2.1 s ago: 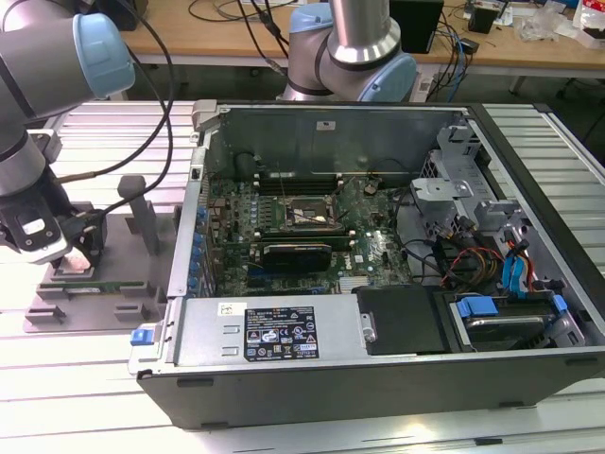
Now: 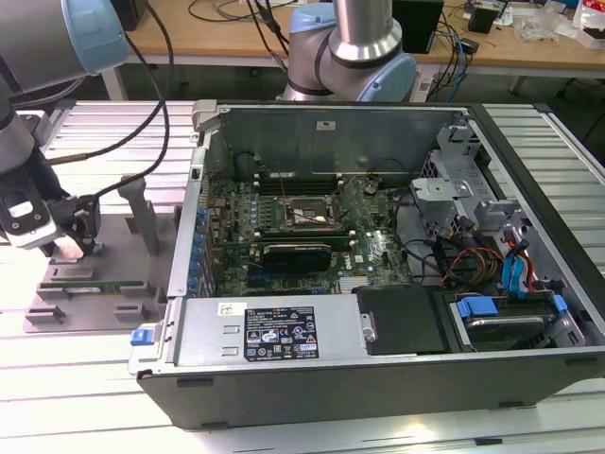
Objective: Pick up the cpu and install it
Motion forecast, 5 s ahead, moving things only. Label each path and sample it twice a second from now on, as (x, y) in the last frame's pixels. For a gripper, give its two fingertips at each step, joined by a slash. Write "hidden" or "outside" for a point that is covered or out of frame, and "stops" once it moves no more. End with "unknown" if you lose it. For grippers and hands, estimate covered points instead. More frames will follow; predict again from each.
square silver CPU chip: (68, 250) (64, 243) (59, 237) (54, 230) (50, 223) (46, 218) (43, 213) (39, 207) (35, 200) (29, 191) (24, 182)
gripper: (92, 252)/(60, 254) (89, 246)/(56, 248) (83, 237)/(49, 239) (79, 230)/(44, 232) (79, 230)/(44, 231) (76, 226)/(41, 228) (74, 222)/(38, 224) (70, 214)/(33, 216) (66, 207)/(28, 208) (62, 200)/(24, 202) (55, 187)/(15, 189)

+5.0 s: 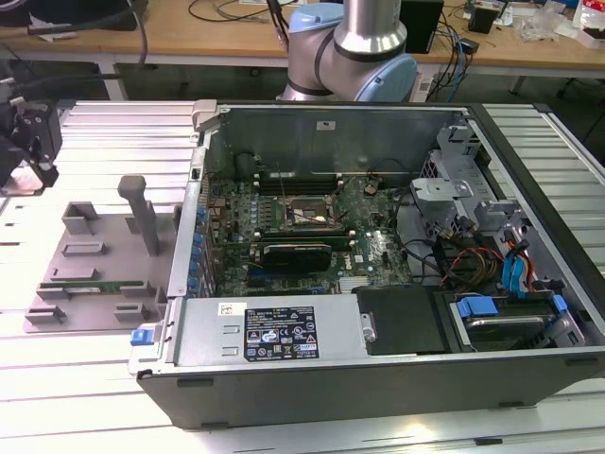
square silver CPU chip: (24, 182) (16, 169) (12, 160) (8, 151) (14, 148) (20, 145) (28, 143) (44, 142) (68, 142) (89, 142) (107, 142)
gripper: (55, 187)/(15, 189) (50, 176)/(9, 178) (44, 165)/(3, 167) (40, 156)/outside (37, 151)/outside (44, 151)/(1, 153) (63, 151)/(21, 153) (81, 151)/(38, 152) (101, 150)/(59, 152) (119, 150)/(77, 152) (138, 150)/(97, 152)

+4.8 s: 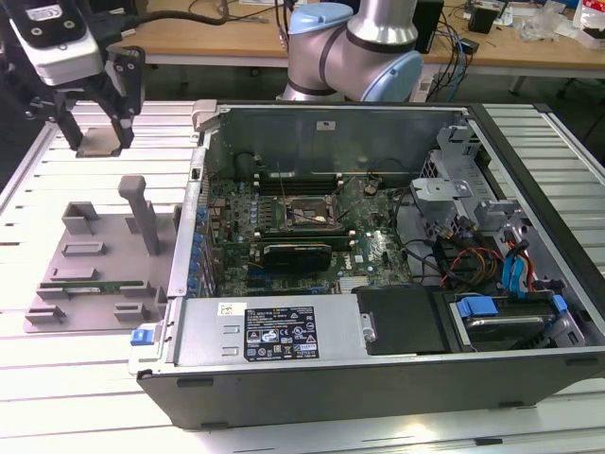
square silver CPU chip: (99, 142) (119, 142) (138, 141) (159, 141) (186, 141) (202, 141) (221, 141) (244, 141) (267, 142) (290, 142) (304, 147)
gripper: (130, 150)/(88, 152) (150, 150)/(109, 152) (168, 149)/(127, 151) (188, 149)/(148, 151) (215, 149)/(175, 151) (231, 149)/(191, 150) (244, 148)/(204, 150) (268, 148)/(229, 150) (285, 148)/(246, 150) (315, 148)/(276, 150) (324, 155)/(286, 156)

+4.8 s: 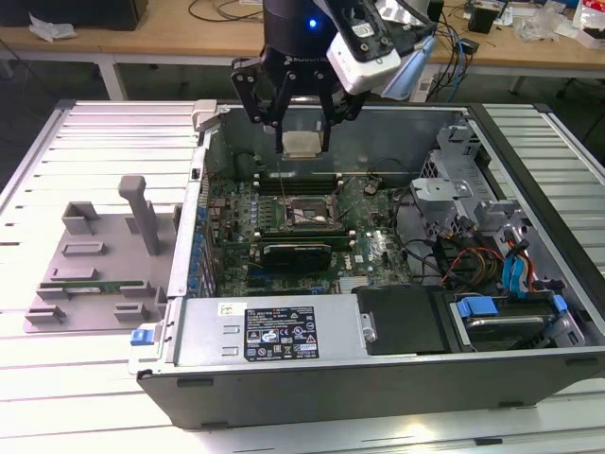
square silver CPU chip: (302, 145) (308, 151) (314, 155) (320, 158) (321, 161) (323, 163) (324, 164) (323, 163) (322, 162) (322, 165) (320, 167)
gripper: (321, 151)/(283, 153) (328, 158)/(290, 160) (334, 162)/(298, 164) (337, 165)/(302, 166) (339, 168)/(305, 169) (340, 170)/(307, 171) (341, 168)/(308, 169) (338, 165)/(307, 166) (337, 167)/(306, 168) (336, 170)/(305, 171) (335, 172)/(305, 173)

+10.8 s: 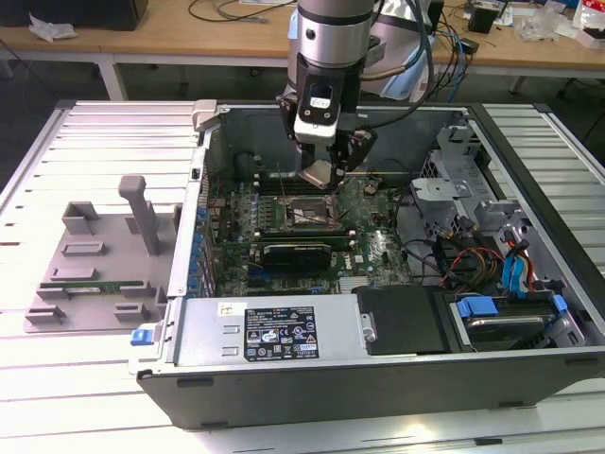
square silver CPU chip: (319, 174) (319, 175) (319, 175) (319, 176) (320, 176) (320, 176) (320, 177) (320, 177) (320, 179) (320, 183) (319, 187)
gripper: (333, 185)/(310, 170) (332, 187)/(312, 170) (331, 188)/(313, 170) (330, 189)/(314, 170) (329, 189)/(315, 170) (327, 190)/(317, 170) (327, 190)/(317, 170) (326, 191)/(318, 170) (325, 193)/(318, 172) (323, 197)/(317, 177) (322, 202)/(316, 181)

